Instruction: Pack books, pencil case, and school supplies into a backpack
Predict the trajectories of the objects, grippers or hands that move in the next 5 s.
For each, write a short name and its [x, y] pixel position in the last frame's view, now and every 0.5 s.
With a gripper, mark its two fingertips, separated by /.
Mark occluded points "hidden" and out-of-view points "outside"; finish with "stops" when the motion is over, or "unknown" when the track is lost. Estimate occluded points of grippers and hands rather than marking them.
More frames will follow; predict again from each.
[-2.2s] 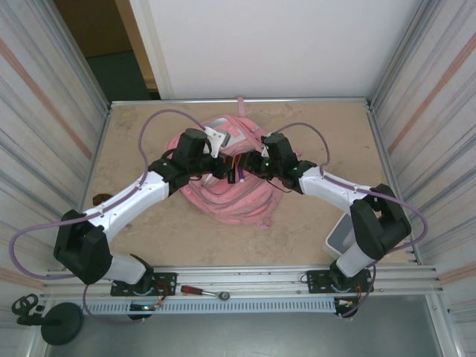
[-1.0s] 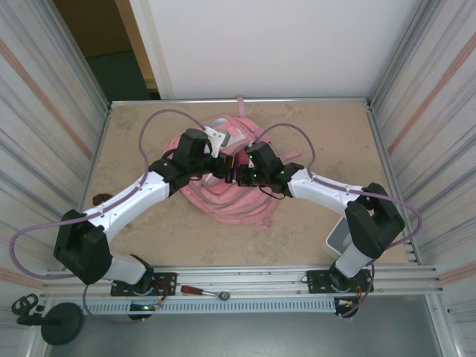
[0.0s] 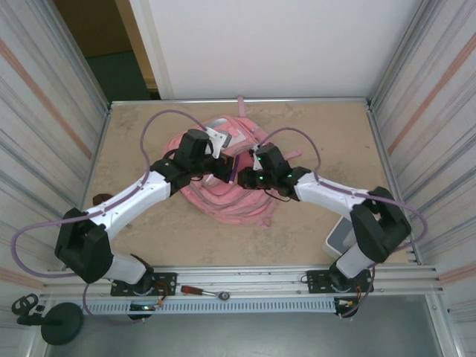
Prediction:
pink backpack: [225, 169] [224, 169] [224, 169] [228, 169] [235, 170] [237, 175] stops
robot's left gripper: [233, 159]/[233, 159] [244, 180]/[253, 185] [217, 159]/[238, 168] [204, 165]/[221, 167] [232, 183]/[247, 190] [236, 184]/[248, 190] [237, 182]/[248, 185] [239, 182]/[244, 183] stops
robot's right gripper: [239, 178]/[241, 178] [283, 167]/[291, 170] [267, 185]/[281, 188] [273, 186]/[278, 188] [287, 160]/[292, 162] [287, 170]/[300, 172] [283, 184]/[296, 184] [263, 204]/[275, 203] [256, 202]/[264, 202] [253, 202]/[260, 203] [256, 202]/[258, 202]

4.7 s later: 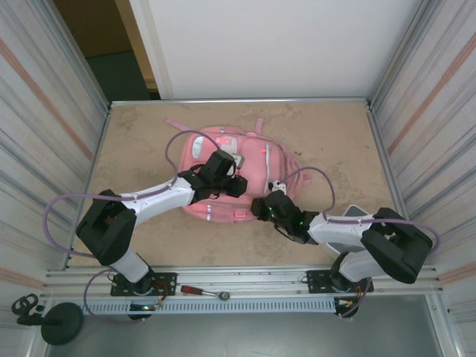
pink backpack: [237, 175] [237, 174] [236, 172] [236, 171] [235, 172] [234, 174] [233, 174] [231, 175] [229, 175] [224, 176] [222, 177]
robot's left gripper: [240, 182]/[245, 183] [238, 181]/[242, 182] [234, 178]/[237, 179] [221, 169]/[233, 174] [246, 178]/[252, 192] [254, 187]/[255, 190] [237, 185]/[238, 187] [236, 180]/[240, 194] [251, 183]/[253, 192] [242, 189]/[242, 191] [226, 184]/[230, 194]
robot's right gripper: [253, 203]/[259, 204] [258, 202]/[259, 202] [271, 198]/[271, 198] [268, 195]/[269, 195] [265, 196]/[265, 196] [271, 195]/[271, 195] [269, 190]/[269, 190] [265, 193]/[265, 193] [264, 193]/[264, 193] [268, 187]/[268, 187] [266, 181]/[266, 181]

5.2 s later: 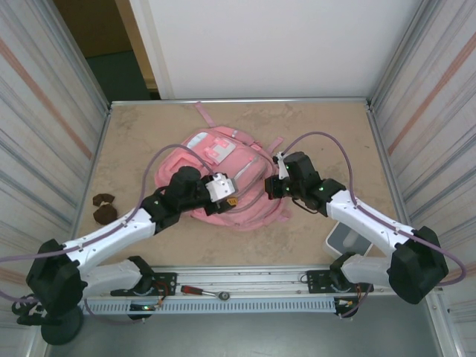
pink backpack: [222, 178] [220, 178] [219, 178] [216, 182] [216, 183] [216, 184] [216, 187] [220, 193] [220, 192] [227, 187] [236, 181]
robot's left gripper: [229, 180]/[236, 197] [244, 178]/[252, 192] [243, 184]/[244, 186] [223, 187]/[225, 189] [232, 177]/[240, 192] [244, 183]/[247, 190] [240, 191]/[240, 192] [239, 196]/[240, 198] [242, 195]/[242, 197] [242, 195]/[243, 197] [245, 196]/[246, 198]
robot's right gripper: [266, 183]/[266, 183] [266, 184]/[266, 184] [266, 183]/[266, 183] [265, 182]/[265, 182] [265, 183]/[265, 183] [266, 184]/[266, 184] [265, 184]/[265, 184] [263, 182]/[263, 182] [285, 181]/[294, 183] [267, 186]/[276, 191] [267, 186]/[267, 186]

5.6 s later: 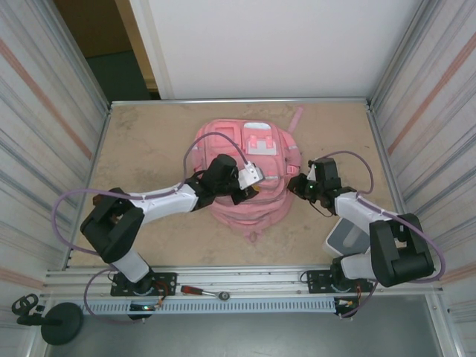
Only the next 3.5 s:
robot's left gripper: [255, 179]/[258, 186] [219, 151]/[239, 170] [145, 161]/[174, 162] [143, 170]/[169, 170] [143, 166]/[168, 166] stops
robot's right gripper: [289, 185]/[290, 186] [302, 171]/[326, 178] [327, 169]/[355, 178] [323, 177]/[350, 181] [322, 167]/[347, 171] stops

